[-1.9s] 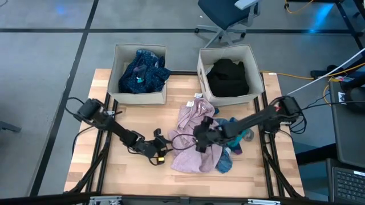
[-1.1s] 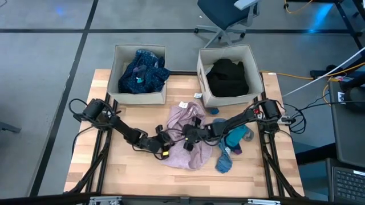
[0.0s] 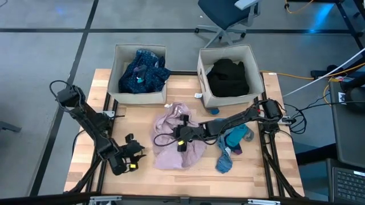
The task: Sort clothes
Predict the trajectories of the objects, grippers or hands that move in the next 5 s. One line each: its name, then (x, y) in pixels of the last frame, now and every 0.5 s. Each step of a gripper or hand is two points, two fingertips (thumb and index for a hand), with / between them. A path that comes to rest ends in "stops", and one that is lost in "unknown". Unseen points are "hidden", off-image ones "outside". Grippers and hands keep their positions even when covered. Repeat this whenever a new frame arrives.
pink garment: (179, 136) (161, 111) (151, 92) (147, 75) (145, 70) (146, 70) (146, 70) (145, 70) stops
human hand: outside outside outside (154, 197)/(152, 191) (156, 199)/(154, 193) (156, 202)/(157, 196) outside (189, 204)/(190, 200) outside outside outside
robot's left gripper: (146, 148)/(147, 155) (143, 149)/(143, 156) (141, 145)/(141, 152) (142, 141)/(144, 148) stops
robot's right gripper: (171, 132)/(171, 131) (158, 114)/(158, 113) (152, 49)/(153, 48) (145, 45)/(145, 44) (146, 73)/(147, 72) (144, 77)/(146, 70) (154, 68)/(158, 57) (172, 76)/(176, 68) (153, 75)/(156, 67) (154, 77)/(157, 68) (185, 114)/(186, 104)

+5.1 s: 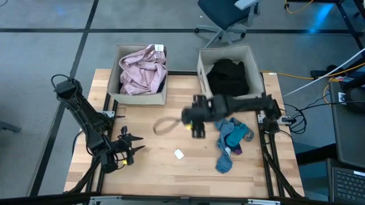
blue sock: (224, 133) (224, 133) (224, 133) (221, 134) (215, 133) (205, 117) (209, 76) (211, 71) (213, 65) (176, 61) (155, 62)
robot's left gripper: (144, 139)/(145, 145) (147, 134)/(149, 140) stops
robot's right gripper: (191, 122)/(191, 113) (224, 131)/(225, 123) (217, 131)/(220, 125) (218, 130)/(219, 128) (211, 127)/(211, 127) (205, 105)/(205, 104) (221, 64)/(221, 63) (237, 49)/(237, 48) (218, 50)/(218, 50) (175, 47)/(175, 47) (144, 42)/(144, 42)

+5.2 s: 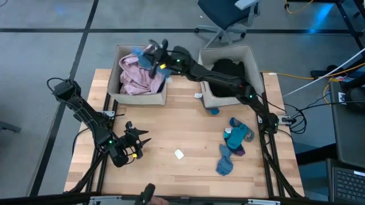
robot's right gripper: (142, 52)/(142, 52) (149, 67)/(152, 58) (178, 90)/(181, 79) (203, 111)/(208, 101) (226, 131)/(234, 124) (231, 139)/(238, 134) (228, 136)/(232, 134) (223, 148)/(230, 142) (224, 165)/(231, 157) (224, 164)/(228, 157) (224, 159)/(224, 158)

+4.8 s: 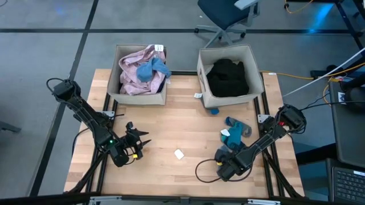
blue sock: (152, 69) (152, 69) (152, 69) (152, 69) (152, 69) (152, 70) (152, 70) (152, 70) (153, 71) (149, 76) (147, 77)
blue sock: (224, 159) (211, 153) (189, 140) (167, 109) (157, 67) (146, 59) (147, 63) (147, 64) (148, 64) hidden hidden
robot's left gripper: (149, 133)/(152, 139) (149, 133)/(152, 139) (149, 133)/(152, 139) (149, 133)/(152, 139) (150, 131)/(153, 137) (151, 130)/(154, 136) (152, 124)/(155, 131) (155, 87)/(159, 93) (150, 63)/(155, 67) (143, 82)/(148, 85) (143, 72)/(148, 76)
robot's right gripper: (225, 160)/(226, 159) (214, 159)/(214, 158) (194, 146)/(194, 145) (164, 115)/(164, 114) (157, 66)/(157, 66) (143, 60)/(145, 57) (155, 71)/(157, 61) (185, 79)/(187, 68) (193, 90)/(193, 80) (192, 94)/(192, 85) (191, 95)/(191, 85)

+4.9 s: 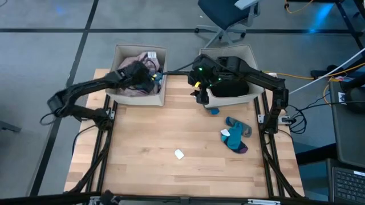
gray sock with blue toe: (210, 107) (210, 107) (210, 107) (210, 107) (210, 107) (209, 108) (207, 112) (200, 119) (189, 129) (185, 133) (184, 134)
robot's left gripper: (144, 76)/(149, 80) (147, 80)/(150, 86) (156, 115)/(156, 122) (156, 123)/(156, 130) (156, 122)/(156, 129) (156, 122)/(156, 129) (156, 121)/(156, 128) (157, 121)/(157, 128) (171, 125)/(172, 132) (184, 127)/(184, 133) (185, 133)/(185, 138)
robot's right gripper: (191, 95)/(191, 85) (192, 112)/(190, 102) (206, 140)/(204, 129) (219, 125)/(224, 117) (218, 116)/(224, 111) (212, 115)/(217, 110) (209, 117)/(209, 116) (196, 130)/(196, 129) (190, 137)/(189, 136) (189, 140)/(189, 139) (189, 140)/(188, 139)

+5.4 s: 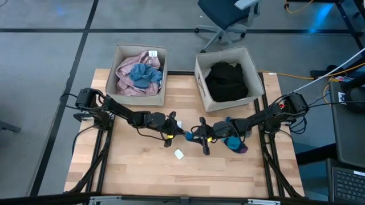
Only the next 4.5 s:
gray sock with blue toe: (184, 134) (169, 110) (149, 79) (144, 73) (150, 83) (155, 93) (147, 85) (142, 81) stops
robot's left gripper: (185, 133)/(185, 134) (179, 124)/(179, 124) (147, 65)/(147, 65) (139, 66)/(140, 67) (144, 71)/(150, 76) (154, 94)/(157, 101) (133, 69)/(140, 74) (147, 92)/(150, 98) (155, 110)/(156, 118) (155, 110)/(156, 117)
robot's right gripper: (188, 141)/(188, 138) (191, 141)/(191, 131) (191, 136)/(192, 127) (192, 137)/(194, 129) (192, 137)/(193, 128) (192, 136)/(193, 127) (190, 134)/(192, 125) (196, 134)/(197, 125) (228, 133)/(234, 126) (227, 123)/(232, 119)

